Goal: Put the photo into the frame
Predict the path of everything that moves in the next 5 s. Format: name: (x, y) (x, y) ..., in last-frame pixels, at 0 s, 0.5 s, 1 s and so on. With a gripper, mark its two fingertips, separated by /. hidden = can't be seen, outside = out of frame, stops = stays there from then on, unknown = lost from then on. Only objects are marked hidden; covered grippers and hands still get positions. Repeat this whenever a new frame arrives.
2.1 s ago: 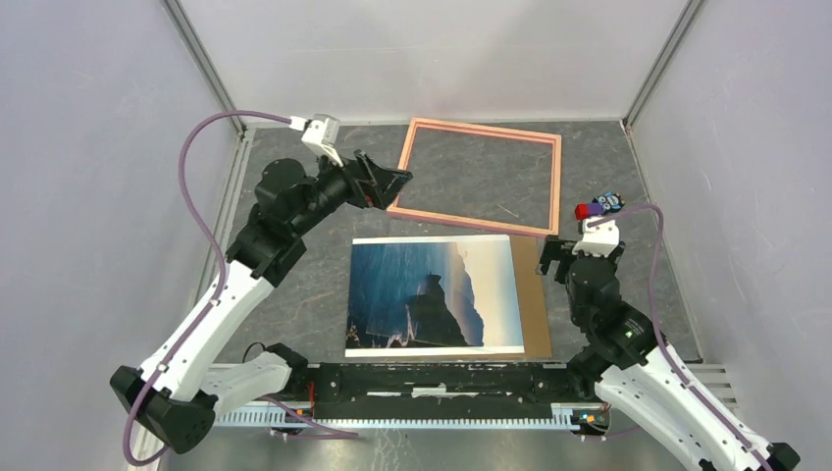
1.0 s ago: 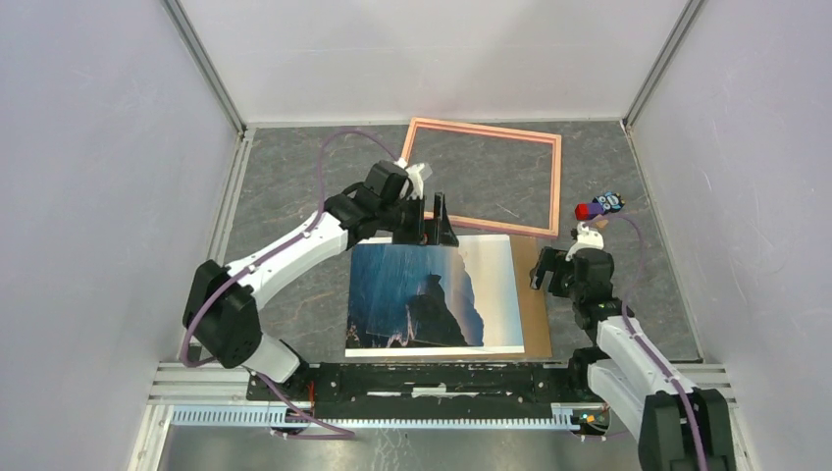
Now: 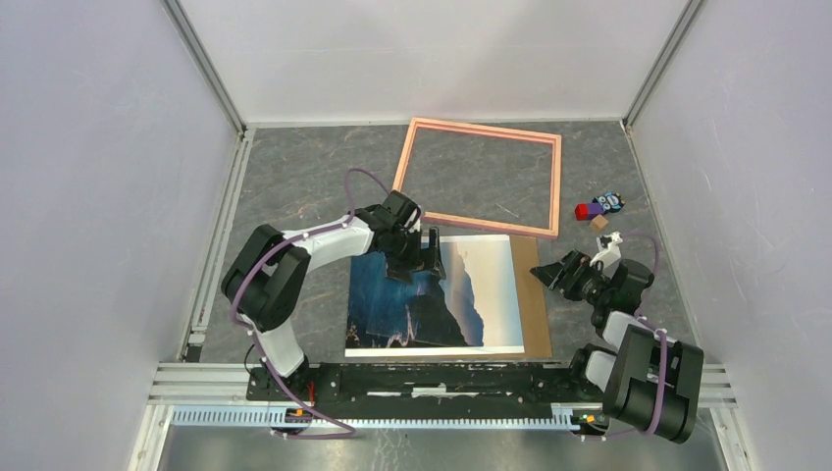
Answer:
clear glass sheet: (456, 289) (454, 287) (454, 286) (454, 286) (454, 286) (455, 286) (457, 265) (457, 217) (468, 178) stops
robot's left gripper: (414, 282)/(444, 277) (419, 284)/(448, 277) (421, 284)/(450, 277) (423, 284)/(451, 277) (426, 284)/(453, 277) (422, 249)/(449, 248) (404, 224)/(431, 231) (401, 222)/(429, 229) (392, 211)/(424, 214) (388, 191)/(424, 194) (383, 198)/(419, 203)
robot's right gripper: (530, 270)/(547, 276) (532, 268)/(545, 277) (532, 264)/(539, 276) (525, 282)/(532, 290) (524, 285)/(530, 290) (524, 289)/(524, 289) (531, 243)/(531, 243) (515, 197)/(515, 197) (516, 157)/(516, 157) (521, 165)/(521, 165) (527, 167)/(527, 167)

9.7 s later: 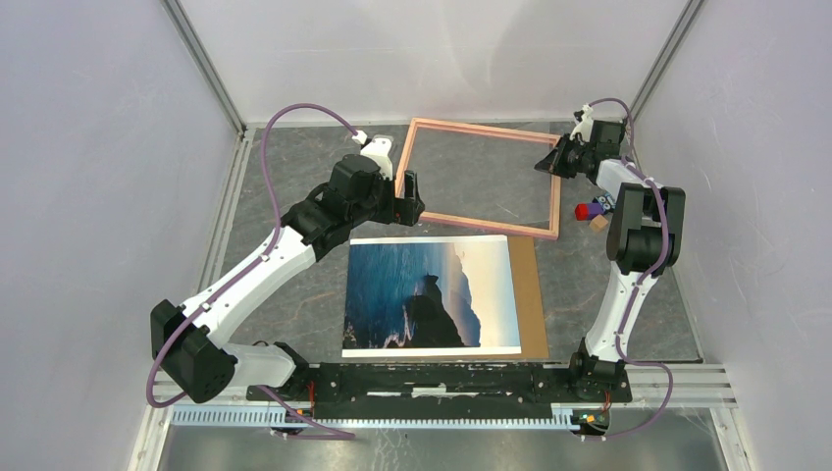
robot's right gripper: (538, 167)/(538, 167) (538, 168)/(538, 168) (538, 169)/(538, 169) (538, 170)/(538, 170) (539, 170)/(539, 170) (539, 170)/(539, 170) (537, 168)/(543, 169) (545, 170)/(567, 174) (556, 180)/(563, 181) (555, 189)/(564, 189) (555, 186)/(576, 186)

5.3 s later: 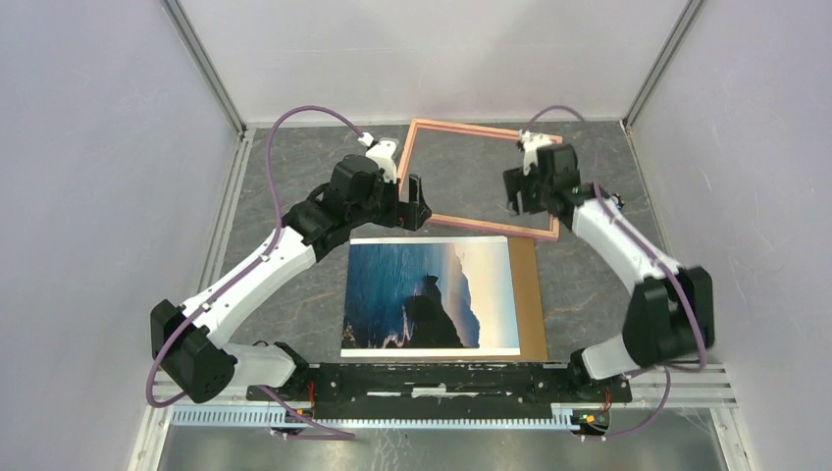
robot's left gripper: (397, 204)/(430, 212) (356, 265)/(390, 264) (326, 299)/(354, 280) (347, 298)/(368, 276) (352, 297)/(370, 276) (351, 288)/(369, 268) (355, 292)/(369, 275) (360, 290)/(362, 287) (360, 286)/(360, 286) (359, 283)/(359, 283) (358, 280)/(360, 278)
robot's right gripper: (510, 205)/(538, 198) (476, 286)/(501, 279) (473, 277)/(497, 276) (470, 272)/(492, 272) (466, 271)/(488, 270) (464, 270)/(486, 269) (463, 270)/(484, 268) (455, 279)/(479, 270) (370, 345)/(391, 311) (356, 350)/(376, 322) (376, 325)/(377, 324)

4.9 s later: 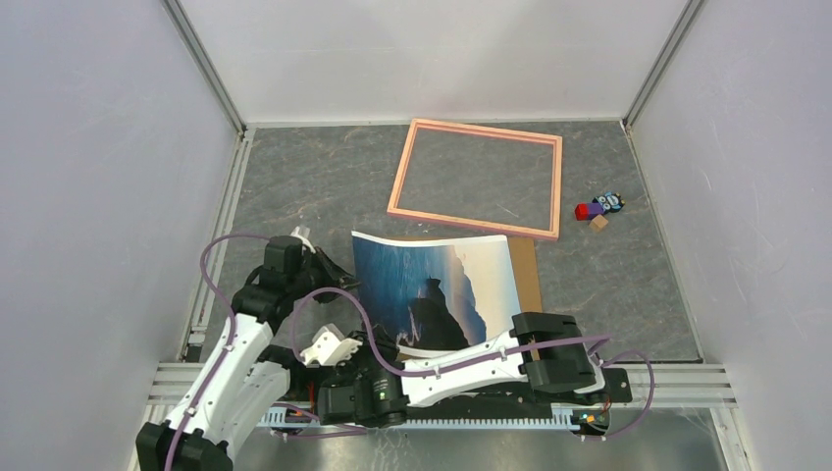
coastal landscape photo: (435, 295) (439, 279) (425, 198) (474, 123) (486, 160) (487, 180) (481, 172) stops
robot's left gripper: (359, 281)/(359, 280) (327, 237)/(351, 220) (279, 200)/(305, 184) (312, 181)/(340, 166) (343, 172)/(373, 159) (344, 185)/(375, 175) stops
robot's right gripper: (373, 329)/(378, 324) (404, 293)/(404, 293) (396, 160)/(396, 160) (527, 134)/(527, 134) (548, 203)/(548, 203) (539, 198)/(539, 198) (535, 185)/(535, 185) (525, 181)/(525, 181) (518, 178)/(518, 178) (513, 179)/(519, 183) (520, 187)/(548, 204)

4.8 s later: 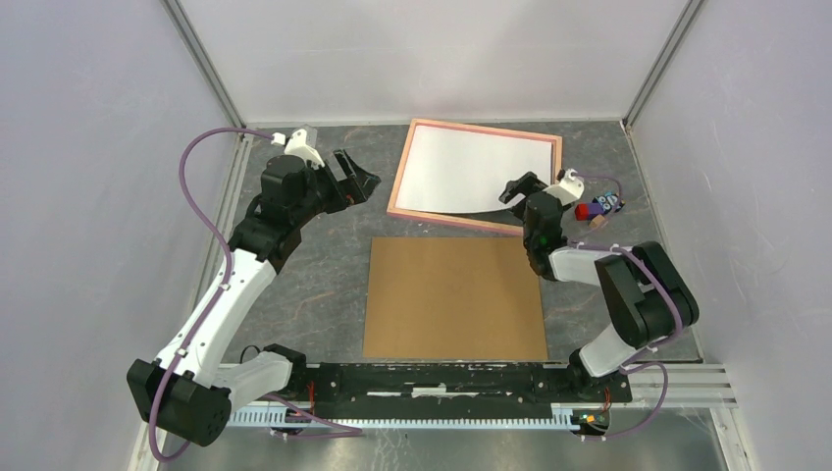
brown backing board: (455, 298) (455, 298) (455, 298) (455, 298) (455, 298) (453, 297) (449, 278) (437, 273) (426, 271) (416, 268) (412, 267)
robot's left gripper: (348, 187)/(378, 178) (352, 188)/(381, 179) (385, 229)/(416, 224) (353, 287)/(385, 277) (356, 302)/(386, 291) (369, 304)/(396, 291) (368, 268)/(392, 255) (382, 258)/(396, 246) (371, 251)/(372, 251) (361, 245)/(362, 245) (357, 245)/(358, 244)
robot's right gripper: (511, 182)/(536, 198) (551, 190)/(583, 205) (487, 217)/(516, 211) (500, 274)/(531, 269) (508, 288)/(539, 286) (504, 285)/(534, 283) (499, 279)/(527, 278) (485, 284)/(509, 285) (476, 285)/(504, 277) (416, 319)/(439, 283) (376, 332)/(402, 303)

